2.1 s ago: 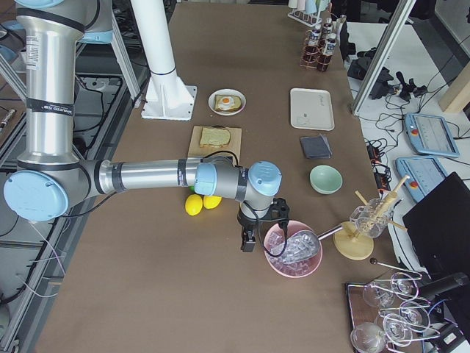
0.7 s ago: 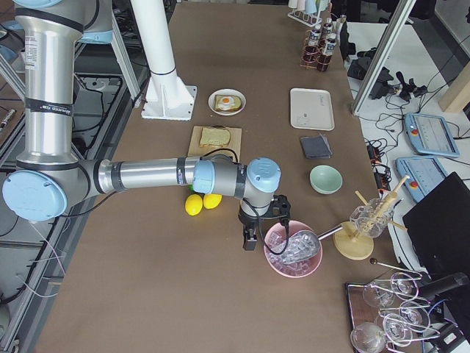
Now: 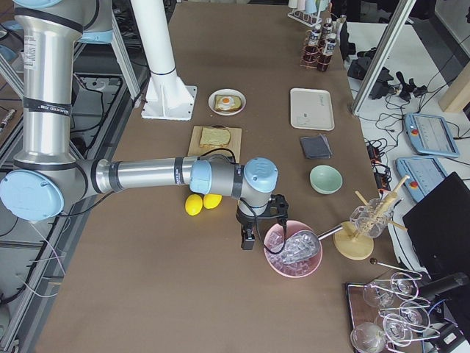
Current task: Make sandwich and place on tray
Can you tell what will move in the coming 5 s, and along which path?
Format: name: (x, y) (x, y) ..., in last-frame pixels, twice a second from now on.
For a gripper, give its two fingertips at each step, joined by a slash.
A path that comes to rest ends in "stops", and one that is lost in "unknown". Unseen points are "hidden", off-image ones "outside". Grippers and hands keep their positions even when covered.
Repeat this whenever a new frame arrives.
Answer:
robot's right gripper: (242, 221)/(244, 245) (243, 215)/(246, 240) (247, 202)/(250, 227) (248, 173)/(249, 196) (242, 149)/(239, 168) (226, 134)/(222, 150) (217, 130)/(213, 145) (215, 134)/(211, 147) (213, 138)/(210, 148) (212, 141)/(211, 146) (216, 136)/(216, 137)

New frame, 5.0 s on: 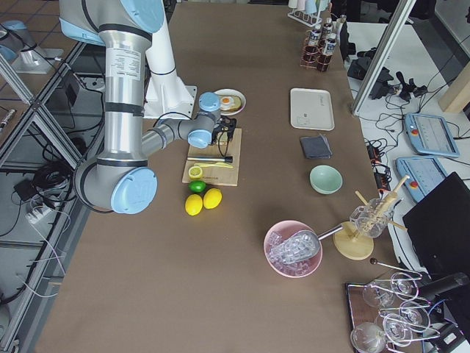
plain bread slice: (216, 136) (221, 119) (227, 102) (228, 100) (228, 100) (228, 100) hidden hidden hidden (228, 97) (228, 97)
robot's left gripper: outside outside outside outside outside outside outside (255, 0)/(254, 4) (253, 27)/(253, 32) (241, 64)/(240, 69) (232, 82)/(231, 87)
robot's right gripper: (217, 135)/(216, 137) (223, 114)/(223, 115) (221, 99)/(221, 100) (221, 96)/(220, 97) (222, 98)/(222, 99) (223, 100)/(223, 101) (226, 94)/(225, 106) (247, 99)/(244, 116) (260, 134)/(259, 153) (257, 168)/(259, 189) (254, 185)/(257, 207)

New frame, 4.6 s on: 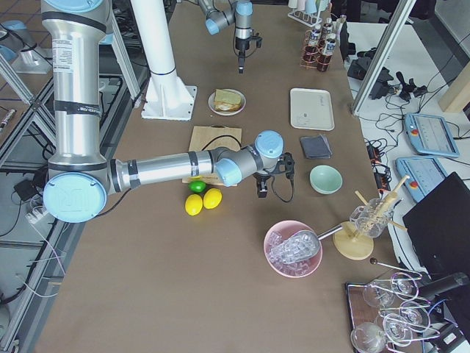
plain bread slice: (228, 97) (228, 97) (228, 97) (232, 96) (245, 93) (259, 91) (278, 92) (300, 96) (310, 99) stops
round white plate: (227, 102) (227, 102) (227, 102) (231, 101) (245, 99) (258, 96) (277, 97) (299, 100) (309, 103) stops
bread slice with fried egg: (228, 103) (228, 103) (228, 103) (232, 102) (245, 100) (258, 97) (277, 99) (299, 102) (310, 105) stops
robot's left gripper: (239, 68)/(238, 73) (231, 84)/(230, 88) (227, 89)/(226, 92) (226, 91)/(226, 91) (229, 89)/(229, 89) (249, 84)/(249, 84) (281, 82)/(281, 82) (299, 87)/(299, 87) (303, 89)/(303, 89) (304, 92)/(304, 92) (303, 94)/(304, 94)
robot's right gripper: (257, 173)/(259, 194) (254, 186)/(257, 208) (251, 187)/(254, 210) (250, 187)/(253, 210) (250, 187)/(253, 210) (249, 186)/(252, 209) (246, 187)/(249, 210) stops

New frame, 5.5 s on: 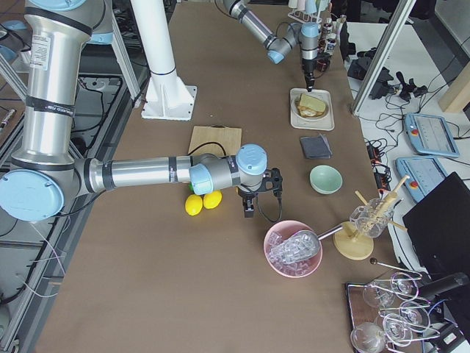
robot's left gripper: (306, 89)/(307, 91) (300, 65)/(301, 67) (285, 27)/(284, 31) outside/(267, 5) outside outside outside stops
robot's right gripper: (244, 189)/(247, 211) (245, 189)/(247, 212) (246, 196)/(248, 219) (246, 209)/(249, 232) (246, 217)/(249, 242) (245, 221)/(248, 246) stops

